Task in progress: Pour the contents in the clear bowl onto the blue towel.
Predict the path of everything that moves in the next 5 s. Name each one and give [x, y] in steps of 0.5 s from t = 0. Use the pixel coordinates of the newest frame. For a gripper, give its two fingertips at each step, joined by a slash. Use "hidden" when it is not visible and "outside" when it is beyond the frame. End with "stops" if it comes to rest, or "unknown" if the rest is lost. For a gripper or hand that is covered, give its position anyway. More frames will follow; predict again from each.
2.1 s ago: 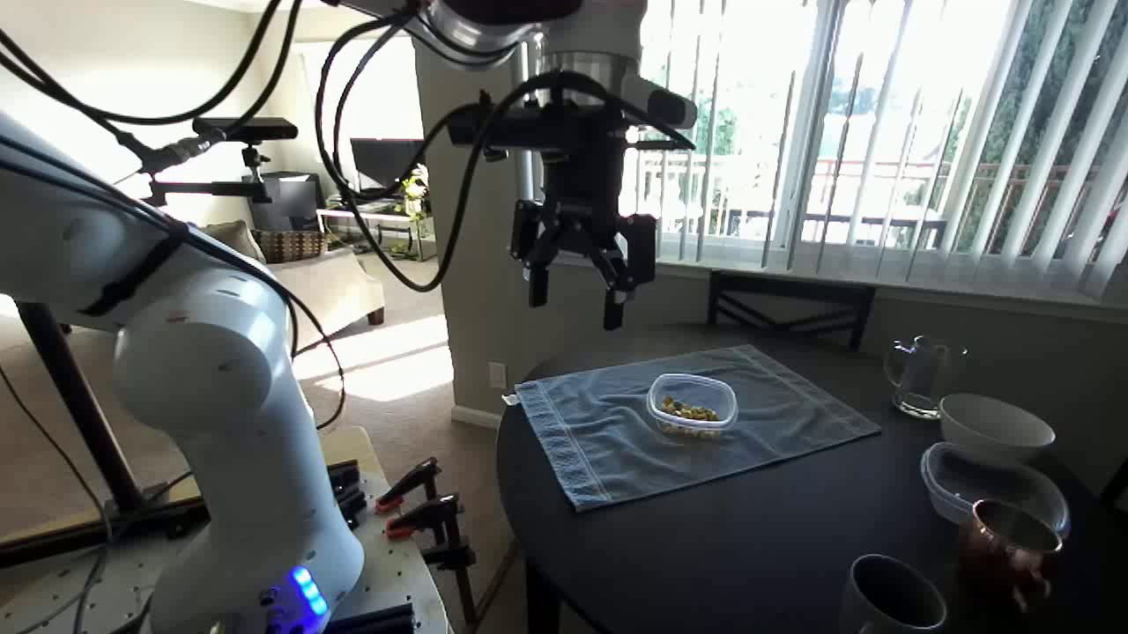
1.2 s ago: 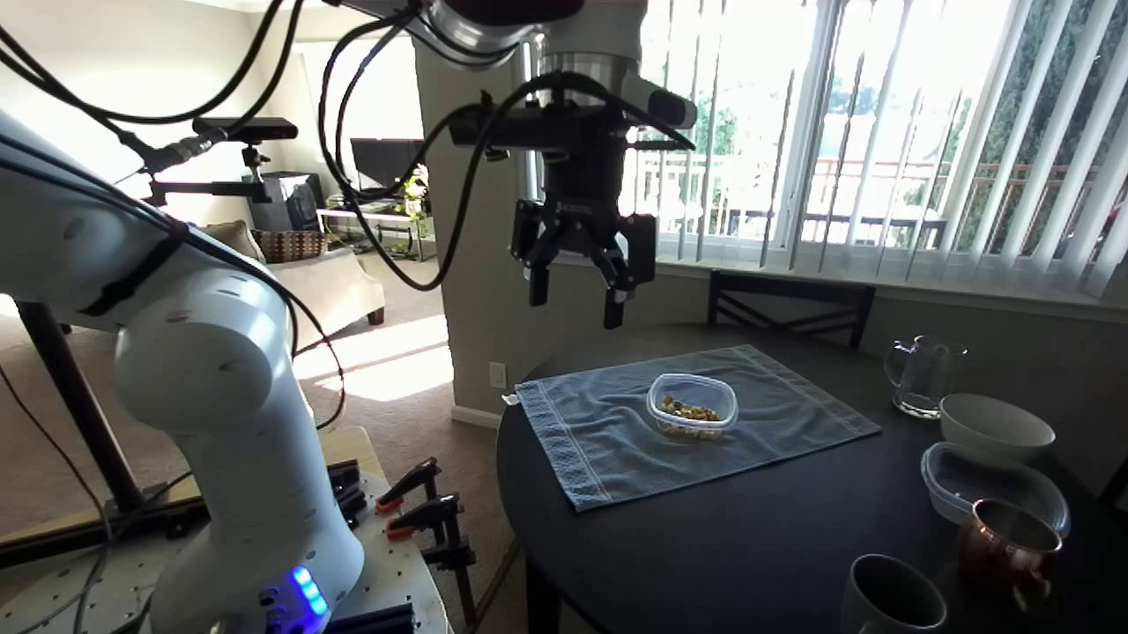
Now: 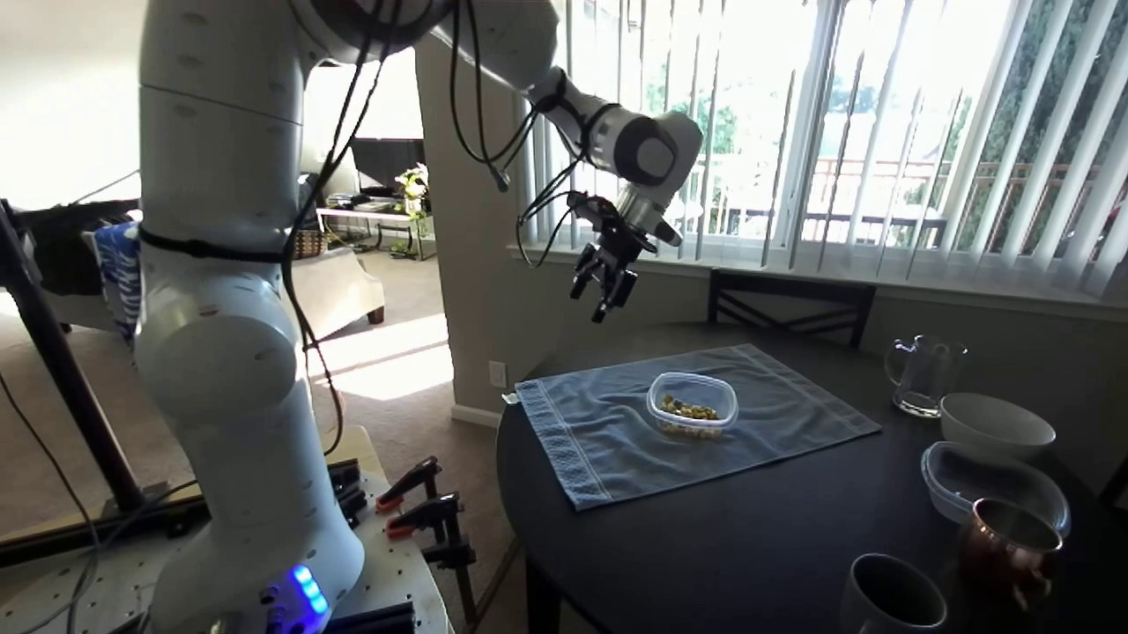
clear plastic bowl: [691, 407] [691, 407] [691, 407] [691, 407] [691, 407] [691, 407] [691, 407] [691, 407] [691, 407] [702, 389] [722, 347]
gold wrapped candies: [689, 416] [689, 416] [689, 416] [689, 416] [689, 416] [689, 416] [689, 416] [689, 416] [689, 416] [700, 398] [720, 358]
black robot gripper: [573, 298]/[596, 322] [588, 294]/[602, 319] [593, 284]/[611, 306] [599, 275]/[620, 294] [629, 300]/[642, 315] [658, 325]/[665, 337] [684, 349]/[684, 358] [685, 367]/[685, 374] [686, 384]/[686, 391] [704, 366]/[705, 372] [730, 319]/[731, 326]

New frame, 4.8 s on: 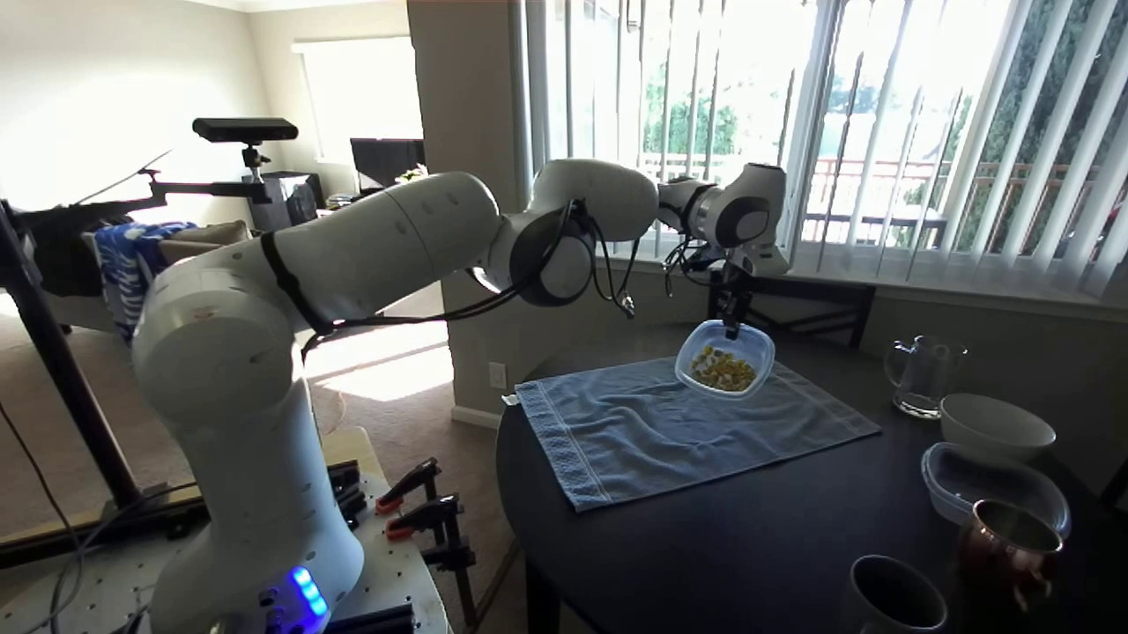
clear plastic bowl: [724, 359] [719, 330] [717, 306] [728, 279] [751, 296] [748, 293] [761, 285] [771, 280] [763, 275] [743, 290] [730, 316]
gold wrapped candies: [723, 370] [716, 340] [714, 317] [724, 289] [747, 315] [736, 366] [733, 382] stops
black robot gripper: [730, 333]/[731, 340] [730, 298]/[731, 305] [728, 275]/[731, 282] [731, 253]/[734, 258] [749, 268]/[753, 273] [759, 265]/[762, 269] [767, 256]/[769, 261] [773, 249]/[772, 254] [763, 241]/[760, 247] [747, 255]/[741, 260] [741, 285]/[734, 289]

